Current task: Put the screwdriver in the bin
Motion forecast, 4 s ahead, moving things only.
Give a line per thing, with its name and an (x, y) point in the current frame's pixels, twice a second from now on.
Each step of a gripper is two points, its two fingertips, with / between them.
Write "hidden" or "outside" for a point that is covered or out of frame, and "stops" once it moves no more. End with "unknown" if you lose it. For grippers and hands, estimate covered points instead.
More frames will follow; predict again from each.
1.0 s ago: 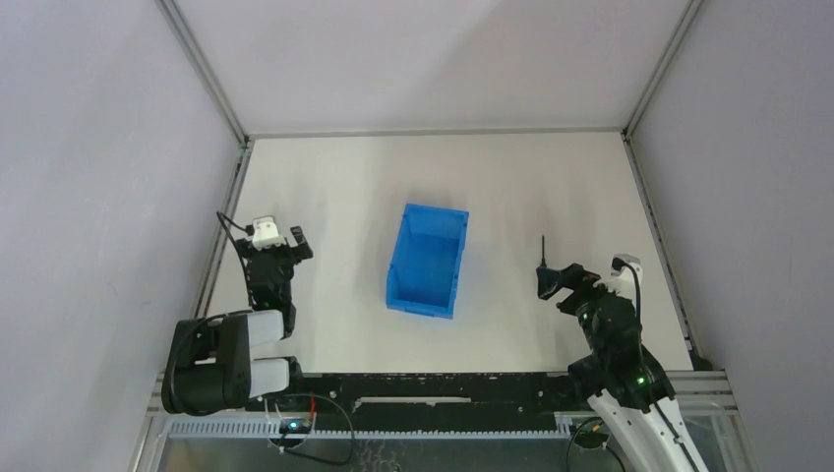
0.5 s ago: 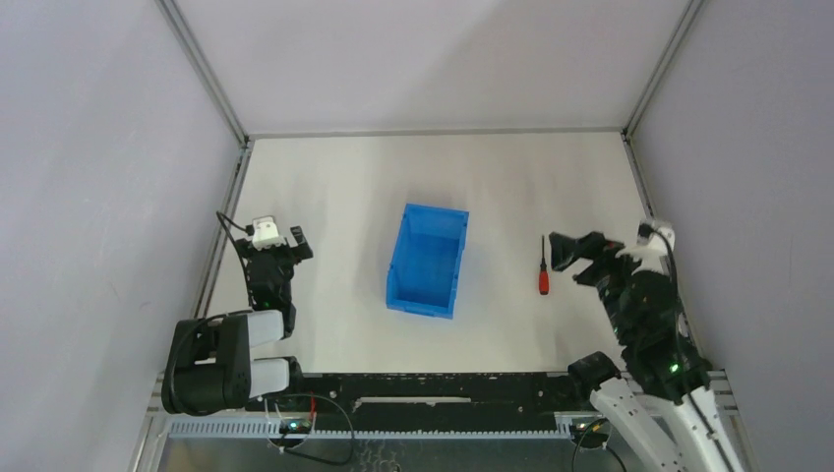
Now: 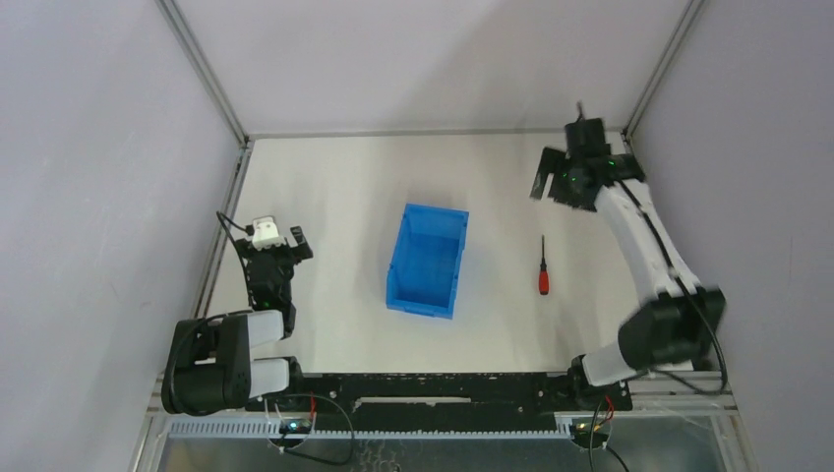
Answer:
red-handled screwdriver: (543, 266) (543, 266) (548, 261) (522, 238) (428, 246) (429, 266) stops
right gripper: (534, 197)/(553, 198) (536, 272)/(554, 273) (544, 265)/(552, 266) (517, 242)/(526, 243) (424, 251)/(433, 249) (425, 272)/(434, 270) (417, 262)/(443, 260) (468, 246)/(496, 248) (517, 281)/(539, 287)

